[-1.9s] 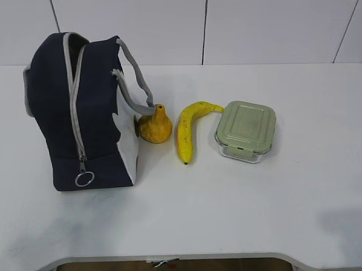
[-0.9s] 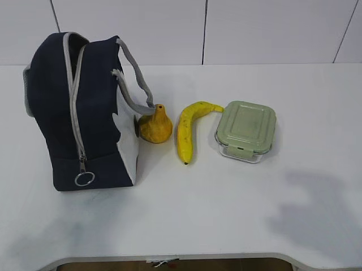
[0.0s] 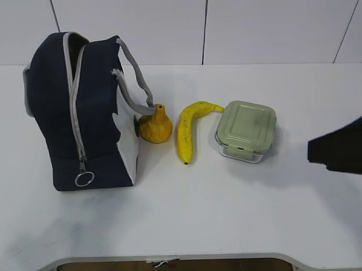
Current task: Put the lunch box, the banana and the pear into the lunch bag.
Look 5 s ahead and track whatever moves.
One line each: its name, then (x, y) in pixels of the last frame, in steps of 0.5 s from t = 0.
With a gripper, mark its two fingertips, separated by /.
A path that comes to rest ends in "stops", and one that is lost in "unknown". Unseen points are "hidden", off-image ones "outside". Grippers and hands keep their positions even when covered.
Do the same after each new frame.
lunch box with green lid: (245, 132) (245, 132) (245, 132) (245, 132) (245, 132) (245, 132) (245, 132) (245, 132) (241, 131) (239, 131) (235, 133)
robot's right gripper: (304, 155)/(321, 163) (278, 101)/(289, 113) (299, 105)/(305, 119) (294, 113)/(300, 129) (290, 104)/(300, 126) (283, 119)/(291, 140) (264, 123)/(273, 145) (259, 121)/(269, 142) (250, 119)/(261, 139) (252, 122)/(259, 136) (248, 123)/(255, 136)

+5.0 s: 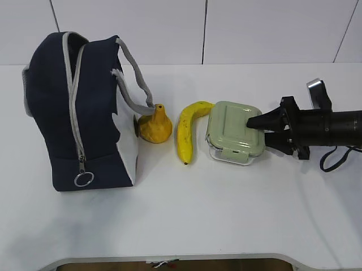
navy lunch bag: (84, 113) (84, 113) (84, 113) (84, 113) (84, 113) (83, 112) (81, 110) (79, 107) (79, 104) (83, 101) (74, 94)
lunch box with green lid: (235, 133) (235, 127) (241, 90) (211, 68) (174, 49) (142, 32) (125, 23) (108, 14) (98, 4) (114, 21) (124, 61)
robot's left gripper: outside outside outside outside (15, 62)/(36, 55) (50, 72)/(56, 70) (54, 64)/(55, 64) (54, 64)/(55, 63) (59, 59)/(60, 59) (71, 45)/(71, 45) (75, 25)/(76, 24)
robot's right gripper: (248, 123)/(255, 136) (247, 115)/(253, 128) (255, 76)/(261, 89) (225, 53)/(232, 67) (184, 5)/(197, 19) (136, 19)/(152, 33) (119, 34)/(135, 47) (104, 0)/(120, 18) outside outside/(133, 7) (132, 50)/(148, 56)

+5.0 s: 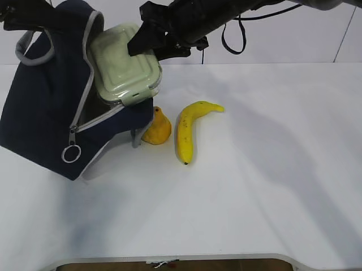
navy lunch bag: (72, 94) (95, 92) (103, 95) (99, 98) (100, 102) (100, 107) (101, 108) (100, 107) (97, 107) (90, 107) (88, 108)
lunch box with green lid: (125, 65) (121, 58) (122, 80) (115, 93) (113, 108) (106, 114) (106, 116) (105, 117) (102, 119) (94, 122) (90, 124)
robot's left gripper: (76, 23)/(76, 22) (98, 25)/(98, 25) (96, 42)/(97, 41) (98, 49)/(98, 49) (96, 55)/(96, 55) (79, 81)/(80, 80) (79, 81)/(79, 81) (78, 81)/(79, 81) (75, 81)/(76, 81) (68, 82)/(68, 82) (66, 83)/(67, 83)
robot's right gripper: (130, 50)/(146, 57) (119, 41)/(135, 51) (120, 67)/(135, 76) (104, 74)/(120, 83) (107, 99)/(124, 105) (109, 102)/(126, 107) (111, 103)/(130, 109) (108, 98)/(131, 104) (125, 78)/(151, 79) (160, 64)/(187, 63) (175, 80)/(201, 80)

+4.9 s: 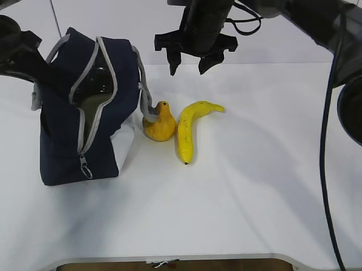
navy lunch bag: (88, 108) (87, 108) (87, 108) (87, 108) (87, 108) (87, 108) (87, 108) (87, 108) (90, 106) (94, 104) (97, 102)
lunch box with green lid: (90, 124) (90, 124) (90, 124) (90, 124) (90, 124) (90, 124) (90, 124) (90, 124) (94, 122) (98, 121) (102, 119)
yellow banana: (191, 126) (191, 126) (191, 126) (191, 126) (191, 126) (191, 126) (192, 126) (192, 114) (174, 100) (148, 88) (126, 77)
robot's left gripper: (66, 83)/(67, 83) (66, 83)/(67, 83) (66, 83)/(67, 83) (66, 83)/(67, 83) (66, 83)/(67, 83) (66, 83)/(67, 83) (66, 83)/(67, 83) (67, 83)/(67, 83) (77, 72)/(78, 72) (86, 63)/(87, 63) (90, 61)/(91, 60)
robot's right gripper: (175, 73)/(200, 73) (171, 102)/(196, 103) (171, 108)/(194, 109) (175, 108)/(198, 108) (175, 107)/(198, 108) (177, 113)/(199, 114) (175, 119)/(196, 120) (178, 111)/(190, 112) (153, 54)/(167, 59) (112, 44)/(126, 53) (109, 50)/(122, 57)

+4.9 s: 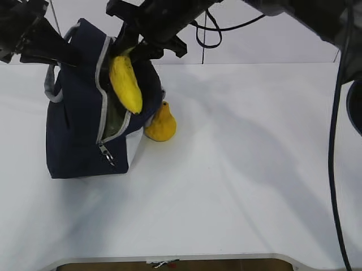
navy lunch bag: (97, 102) (96, 103) (95, 104) (84, 110) stops
lunch box with green lid: (102, 119) (101, 120) (100, 121) (91, 127) stops
yellow pear: (160, 124) (160, 124) (159, 124) (158, 125) (158, 125) (158, 125) (158, 125) (158, 125) (159, 126) (172, 81) (128, 48)
robot's left gripper: (90, 61)/(90, 60) (90, 60)/(91, 60) (83, 66)/(83, 66) (57, 85)/(58, 85) (53, 89)/(54, 88) (53, 89)/(54, 89) (53, 89)/(54, 89) (53, 89)/(54, 89) (53, 89)/(54, 89) (53, 91)/(53, 91) (56, 90)/(57, 89)
robot's right gripper: (112, 53)/(126, 60) (92, 48)/(109, 57) (90, 57)/(119, 67) (111, 52)/(140, 56) (157, 83)/(182, 78) (156, 110)/(179, 103) (150, 119)/(170, 112) (148, 117)/(168, 110) (154, 117)/(165, 113) (171, 82)/(181, 77) (113, 16)/(127, 18)

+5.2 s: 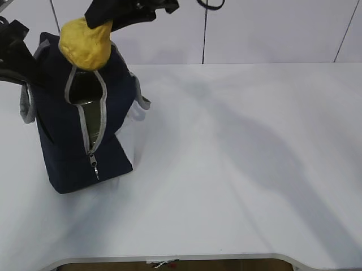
navy lunch bag: (84, 112) (85, 112) (85, 112) (85, 112) (85, 112) (88, 112) (118, 105) (145, 102) (163, 111) (181, 111) (189, 111)
lunch box with green lid: (89, 128) (89, 128) (89, 128) (89, 128) (89, 128) (89, 128) hidden hidden hidden (186, 128) (194, 128)
yellow pear: (85, 43) (91, 88) (88, 107) (87, 115) (87, 115) (89, 115) (119, 113) (141, 111) hidden hidden hidden
robot's left gripper: (61, 86)/(61, 86) (61, 86)/(62, 86) (61, 87)/(62, 86) (61, 87)/(62, 86) (61, 87)/(62, 86) (63, 85)/(63, 85) (74, 69)/(74, 69) (118, 71)/(118, 71) (160, 85)/(161, 85) (160, 80)/(161, 80) (158, 80)/(163, 76)
robot's right gripper: (87, 26)/(101, 31) (93, 73)/(106, 75) (76, 61)/(106, 71) (103, 39)/(129, 40) (109, 70)/(133, 69) (125, 75)/(126, 75) (146, 62)/(147, 62) (192, 45)/(192, 45) (213, 59)/(214, 59) (222, 48)/(222, 48) (218, 48)/(228, 45)

